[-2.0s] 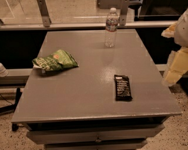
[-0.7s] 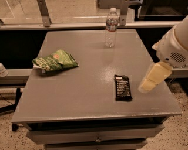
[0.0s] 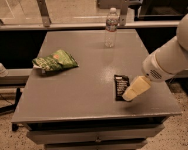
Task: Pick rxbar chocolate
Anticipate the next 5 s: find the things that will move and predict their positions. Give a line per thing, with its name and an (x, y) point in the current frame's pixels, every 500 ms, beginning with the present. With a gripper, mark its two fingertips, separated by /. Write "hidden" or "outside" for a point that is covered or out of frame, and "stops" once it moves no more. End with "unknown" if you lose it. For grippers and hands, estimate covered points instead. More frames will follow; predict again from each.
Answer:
black rxbar chocolate bar: (123, 88) (123, 87) (125, 85) (124, 85) (124, 83) (126, 78) (121, 89) (121, 92) stops
robot gripper: (125, 98)/(143, 66) (120, 99)/(136, 74) (117, 93)/(127, 80) (117, 92)/(124, 82) (119, 90)/(124, 82) (126, 76)/(128, 72) (135, 59)/(134, 57) (134, 59)/(133, 57) (130, 66)/(129, 64) (124, 76)/(123, 73) (121, 86)/(123, 74)

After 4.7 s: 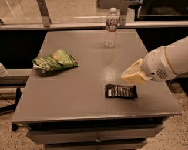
black rxbar chocolate bar: (121, 92) (121, 92) (121, 92) (121, 92) (121, 92) (123, 88) (125, 84) stops
robot gripper: (122, 79)/(121, 76) (121, 90)/(124, 73) (119, 102)/(127, 69) (118, 108)/(127, 70) (117, 103)/(124, 78) (119, 93)/(123, 80) (123, 82)/(124, 75) (124, 75)/(124, 72) (125, 72)/(125, 69) (125, 77)/(125, 74) (125, 87)/(129, 71)

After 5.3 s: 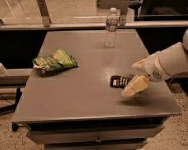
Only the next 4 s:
black rxbar chocolate bar: (126, 83) (126, 83) (126, 83) (126, 83) (126, 82) (127, 80) (127, 78) (124, 71) (121, 64)
robot gripper: (123, 95)/(132, 66) (124, 99)/(135, 65) (124, 98)/(133, 70) (124, 92)/(130, 75) (126, 86)/(130, 75) (127, 84)/(131, 74) (127, 82)/(131, 72) (124, 75)/(129, 65) (122, 68)/(126, 58)

